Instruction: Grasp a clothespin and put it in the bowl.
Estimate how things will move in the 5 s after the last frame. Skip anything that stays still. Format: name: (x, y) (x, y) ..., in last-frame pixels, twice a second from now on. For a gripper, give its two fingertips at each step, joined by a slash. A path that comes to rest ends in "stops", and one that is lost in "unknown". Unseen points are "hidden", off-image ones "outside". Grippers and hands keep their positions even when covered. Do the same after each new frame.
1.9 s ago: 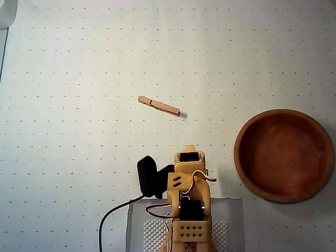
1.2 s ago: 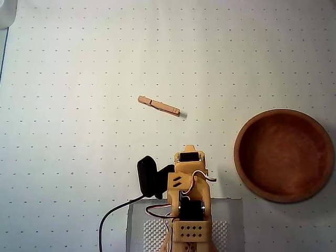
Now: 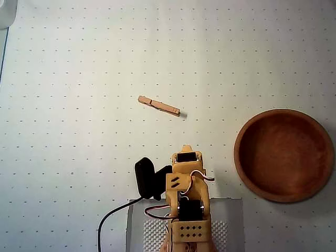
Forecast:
gripper: (186, 148)/(186, 148) (187, 122)/(187, 122) (187, 84)/(187, 84) (187, 97)/(187, 97) (188, 106)/(188, 106) (173, 112)/(173, 112) (159, 115)/(159, 115) (179, 107)/(179, 107) (183, 108)/(183, 108) (175, 97)/(175, 97) (173, 97)/(173, 97)

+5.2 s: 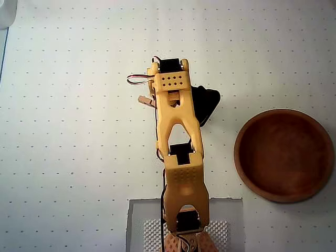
wooden clothespin: (159, 106) (159, 106) (159, 106) (159, 106) (159, 106) (159, 106) (159, 106) (159, 106) (159, 106) (159, 105) (159, 98)
gripper: (174, 101)/(174, 101) (170, 101)/(170, 101) (166, 102)/(162, 110) (166, 102)/(155, 120) (169, 95)/(158, 112) (169, 96)/(157, 112) (167, 101)/(156, 117) (166, 103)/(156, 119) (166, 103)/(161, 111) (167, 103)/(163, 107) (166, 99)/(164, 102)

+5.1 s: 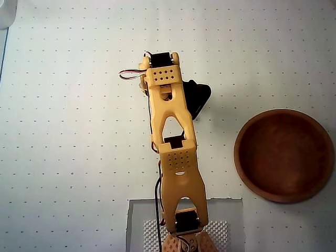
wooden clothespin: (159, 96) hidden (159, 66) hidden hidden hidden hidden hidden hidden hidden hidden
gripper: (166, 97)/(164, 100) (166, 86)/(163, 89) (167, 75)/(162, 78) (194, 72)/(188, 73) (231, 106)/(226, 106) (246, 132)/(241, 130) (269, 147)/(264, 144) (281, 162)/(277, 159) (276, 163)/(271, 160) (281, 162)/(277, 159) (289, 166)/(279, 158)

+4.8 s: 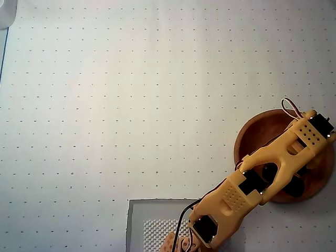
gripper: (290, 166)/(285, 162) (289, 166)/(277, 157) (290, 164)/(272, 152) (270, 117)/(248, 110) (226, 102)/(201, 102) (177, 100)/(168, 99) (181, 90)/(181, 90) (189, 96)/(189, 96) (189, 115)/(189, 115) (188, 122)/(188, 122) (188, 125)/(188, 125)

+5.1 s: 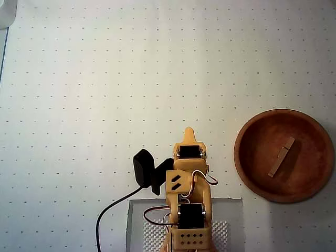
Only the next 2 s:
gripper: (187, 127)/(187, 126) (187, 140)/(187, 140) (187, 143)/(187, 143) (187, 149)/(187, 149) (187, 149)/(187, 149)

